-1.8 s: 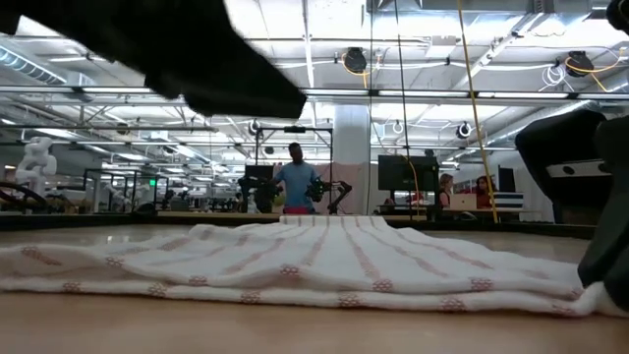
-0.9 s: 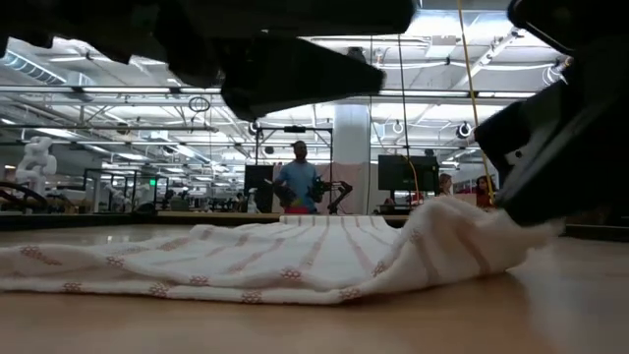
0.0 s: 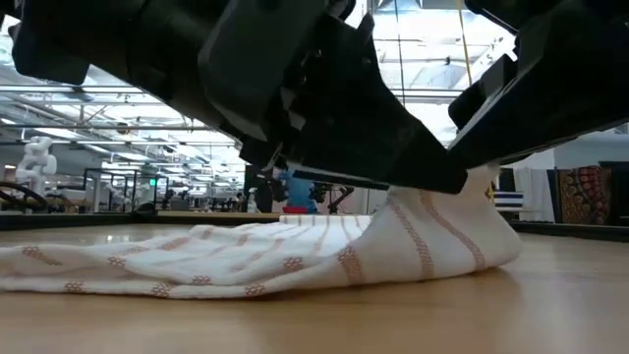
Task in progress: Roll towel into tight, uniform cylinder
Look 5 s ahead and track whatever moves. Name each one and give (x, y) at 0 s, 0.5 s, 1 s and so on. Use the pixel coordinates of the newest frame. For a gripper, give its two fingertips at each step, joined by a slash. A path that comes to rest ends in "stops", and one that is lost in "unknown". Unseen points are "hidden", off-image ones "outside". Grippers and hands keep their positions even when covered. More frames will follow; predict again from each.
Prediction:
white towel with red stripes: (300, 251) (297, 250) (297, 244) (293, 228) (293, 226) (287, 231) (283, 227) (270, 217) (246, 210) (224, 206) (210, 197)
robot's left gripper: (413, 175)/(453, 168) (423, 176)/(443, 172) (420, 161)/(421, 160) (410, 117)/(411, 117) (405, 106)/(407, 106) (376, 80)/(402, 58) (278, 31)/(291, 7) (120, 133)/(107, 134) (60, 134)/(22, 132) (1, 212)/outside outside
robot's right gripper: (450, 159)/(450, 159) (415, 144)/(415, 145) (453, 130)/(438, 140) (451, 143)/(413, 149) (416, 135)/(415, 135) (394, 146)/(394, 146) (375, 134)/(375, 134) (350, 110)/(350, 110) (294, 70)/(294, 70) (254, 88)/(254, 88) (261, 106)/(261, 106)

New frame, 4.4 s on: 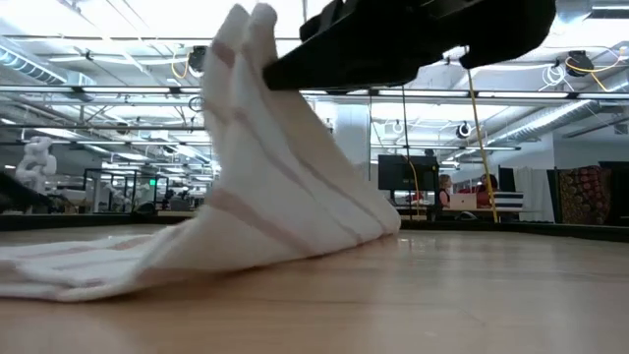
white towel with red stripes: (226, 205) (213, 203) (197, 179) (177, 184) (162, 194) (149, 194) (149, 199) (152, 205) (152, 206) (152, 206) (138, 194)
robot's left gripper: (34, 202)/(1, 210) outside outside outside (56, 92)/(34, 76) (111, 61)/outside (161, 96)/(182, 39) (162, 125)/(181, 80) (177, 133)/(194, 105) (190, 141)/(208, 122) (194, 135)/(195, 134)
robot's right gripper: (262, 82)/(262, 82) (255, 96)/(255, 96) (235, 48)/(235, 48) (213, 70)/(213, 70) (180, 94)/(180, 94) (183, 103)/(183, 103) (185, 107)/(185, 107) (201, 130)/(201, 130) stops

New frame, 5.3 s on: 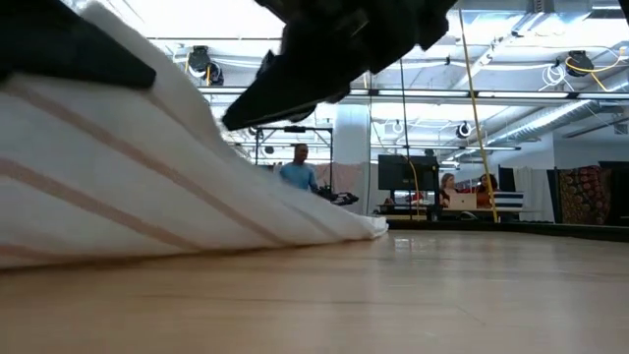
white towel with red stripes: (116, 177) (123, 163) (123, 162) (121, 163) (120, 163) (152, 172) (189, 176) (200, 185) (182, 187) (177, 187) (177, 177)
robot's left gripper: (150, 80)/(151, 79) (122, 58)/(122, 58) (120, 61)/(120, 61) (120, 64)/(120, 64) (120, 65)/(120, 65) (121, 66)/(121, 66) (153, 71)/(153, 71) (14, 23)/(14, 23) outside (20, 47)/(20, 47) (37, 63)/(37, 63)
robot's right gripper: (229, 116)/(225, 122) (366, 175)/(342, 169) (369, 224)/(344, 212) (363, 244)/(340, 230) (356, 241)/(347, 235) (418, 205)/(418, 205) (488, 176)/(488, 176) (461, 146)/(457, 151) (457, 181)/(449, 179) (436, 233)/(436, 233) (477, 238)/(477, 238)

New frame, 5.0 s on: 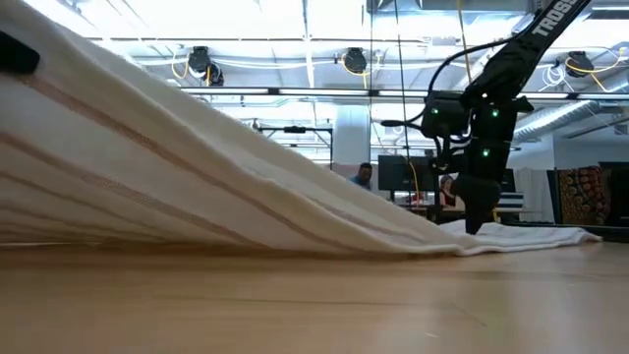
white towel with red stripes: (177, 177) (182, 197) (182, 197) (187, 203) (182, 202) (172, 192) (170, 192) (168, 193) stops
robot's left gripper: (37, 63)/(37, 63) (57, 119)/(57, 119) (56, 120)/(56, 120) (47, 132)/(47, 132) (48, 132)/(48, 132) (68, 98)/(68, 97) (74, 93)/(74, 93) (64, 96)/(64, 96) (65, 96)/(65, 96) (62, 103)/(62, 102) (69, 106)/(69, 105)
robot's right gripper: (477, 238)/(477, 238) (529, 205)/(529, 205) outside outside (547, 199)/(547, 199) (311, 43)/(310, 60) (115, 79)/(137, 101) (81, 75)/(101, 92) (82, 85)/(104, 100) (62, 89)/(88, 104) (88, 115)/(109, 121)

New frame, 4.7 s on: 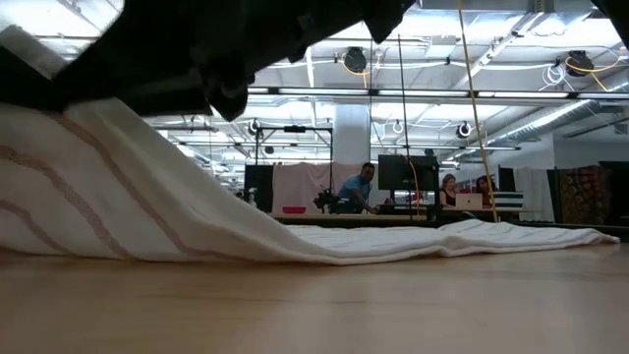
white towel with red stripes: (165, 197) (167, 197) (167, 199) (167, 201) (173, 201) (180, 197) stops
robot's left gripper: (67, 105)/(67, 104) (69, 106)/(69, 105) (60, 120)/(60, 119) outside outside (23, 44)/outside (136, 86)/(138, 76) (105, 99)/(102, 84) (92, 84)/(91, 65) (68, 116)/(70, 108) (57, 123)/(46, 97)
robot's right gripper: (61, 93)/(93, 110) (98, 119)/(104, 121) (108, 132)/(109, 132) (120, 140)/(120, 141) (151, 150)/(151, 150) (158, 127)/(159, 127) (160, 127)/(160, 127) (161, 128)/(161, 128) (161, 129)/(161, 129) (161, 128)/(161, 129) (158, 125)/(158, 126)

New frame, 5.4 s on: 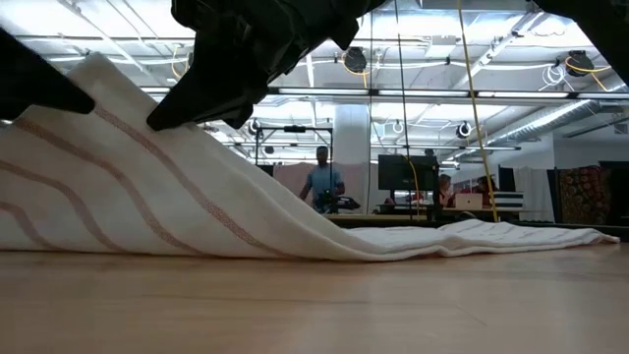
white towel with red stripes: (182, 195) (182, 195) (177, 193) (169, 199) (180, 210) (194, 217) (201, 218) (255, 232) (231, 228) (209, 215) (192, 205)
robot's left gripper: (93, 124)/(94, 109) (122, 102)/(128, 89) (123, 83)/(124, 81) (60, 76)/(59, 73) (8, 88)/(6, 86) (9, 119)/(8, 117) (53, 133)/(53, 132) (7, 178)/(8, 178) (37, 156)/(38, 156) (101, 136)/(102, 136) (122, 115)/(123, 116)
robot's right gripper: (156, 123)/(156, 124) (155, 122)/(155, 123) (157, 124)/(158, 126) (300, 136)/(289, 146) (450, 200)/(434, 205) (537, 203)/(528, 205) outside outside outside outside outside

